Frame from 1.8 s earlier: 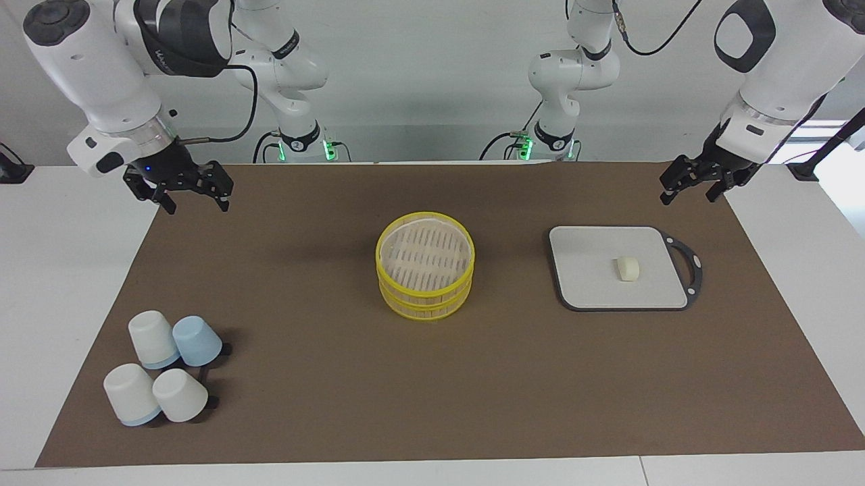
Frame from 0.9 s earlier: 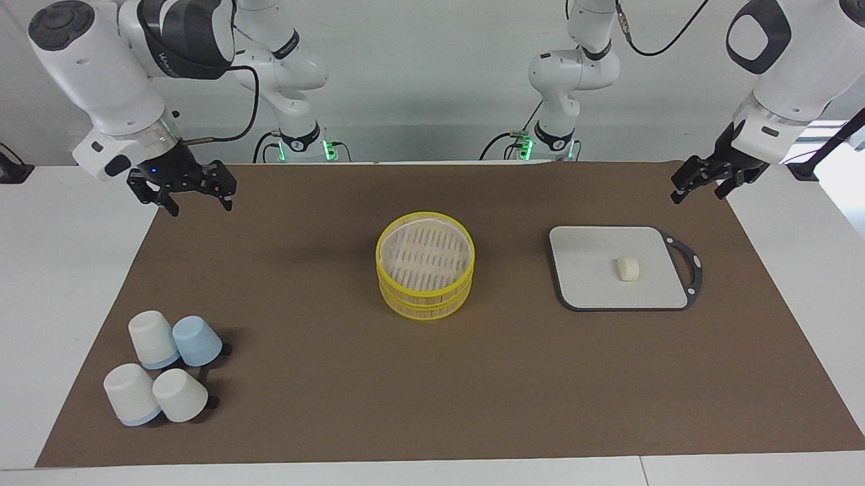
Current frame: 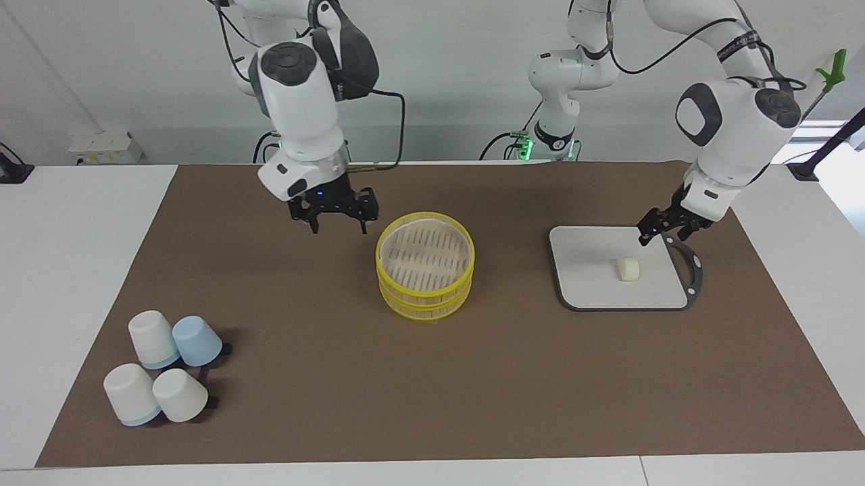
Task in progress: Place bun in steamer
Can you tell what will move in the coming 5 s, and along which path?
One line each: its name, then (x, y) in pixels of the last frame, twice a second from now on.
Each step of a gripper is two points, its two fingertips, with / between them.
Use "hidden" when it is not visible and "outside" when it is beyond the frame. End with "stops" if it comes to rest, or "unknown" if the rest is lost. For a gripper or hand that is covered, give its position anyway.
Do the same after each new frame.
yellow-rimmed steamer lid: (424, 258) (424, 258) (424, 258) (424, 258) (424, 258) (422, 258) (387, 253) (311, 272) (241, 286) (210, 291) (208, 290)
small white bun: (629, 269) (629, 269) (629, 269) (629, 269) (629, 269) (629, 269) (633, 269) (631, 264) (563, 261) (472, 267) (441, 273)
robot's left gripper: (637, 247)/(672, 242) (620, 257)/(654, 253) (622, 264)/(657, 262) (617, 272)/(651, 271) (615, 270)/(646, 269) (618, 271)/(639, 270) (622, 271)/(635, 270) (628, 266)/(643, 264) (560, 267)/(575, 262) (467, 268)/(482, 261) (427, 279)/(442, 273)
robot's right gripper: (349, 234)/(393, 236) (425, 244)/(467, 248) (458, 255)/(498, 257) (458, 265)/(494, 268) (462, 254)/(484, 255) (468, 255)/(472, 255) (456, 236)/(460, 236) (355, 268)/(360, 267) (298, 265)/(303, 265) (269, 272)/(274, 272) (268, 271)/(273, 271)

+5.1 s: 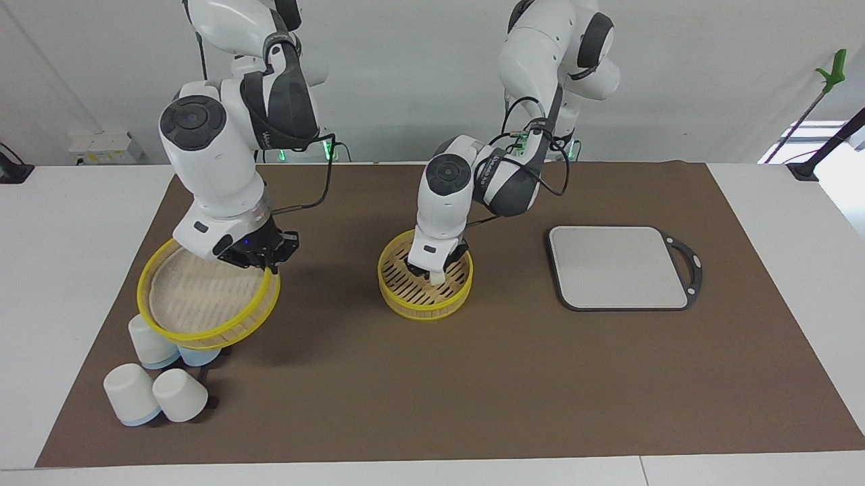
yellow-rimmed steamer lid: (208, 289) (211, 291) (213, 292) (246, 279) (313, 255) (381, 249) (418, 257) (428, 260) stops
robot's left gripper: (425, 279)/(440, 273) (415, 272)/(431, 266) (413, 276)/(439, 266) (438, 274)/(472, 258) (567, 266)/(599, 246) (662, 230)/(698, 217) (685, 209)/(722, 201) (670, 199)/(709, 194) stops
robot's right gripper: (269, 271)/(274, 270) (272, 273)/(277, 272) (273, 274)/(278, 273) (291, 271)/(296, 271) (364, 251)/(368, 252) (434, 245)/(438, 245) (466, 257)/(470, 257) (476, 261)/(480, 261) (472, 264)/(476, 264) (471, 262)/(474, 262) (471, 257)/(475, 257)

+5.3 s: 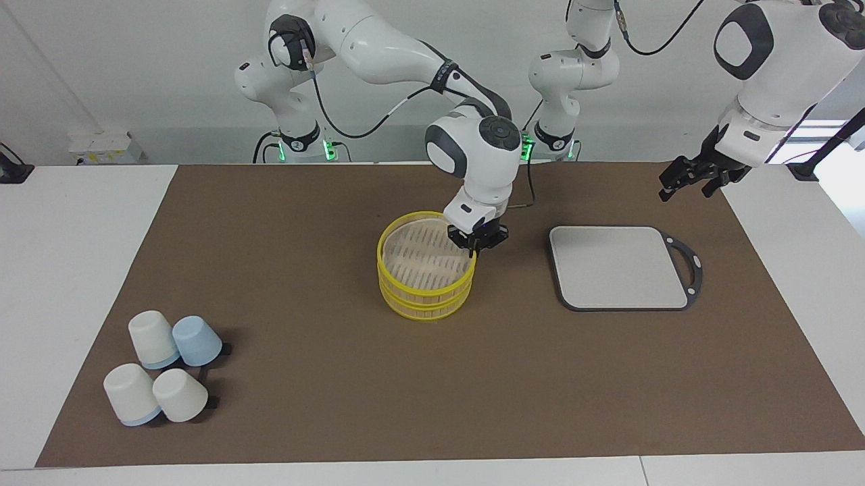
robot's right gripper: (470, 256)/(474, 256) (465, 256)/(479, 256) (412, 244)/(456, 244) (280, 226)/(331, 219) (213, 209)/(265, 202) (183, 204)/(233, 204) stops

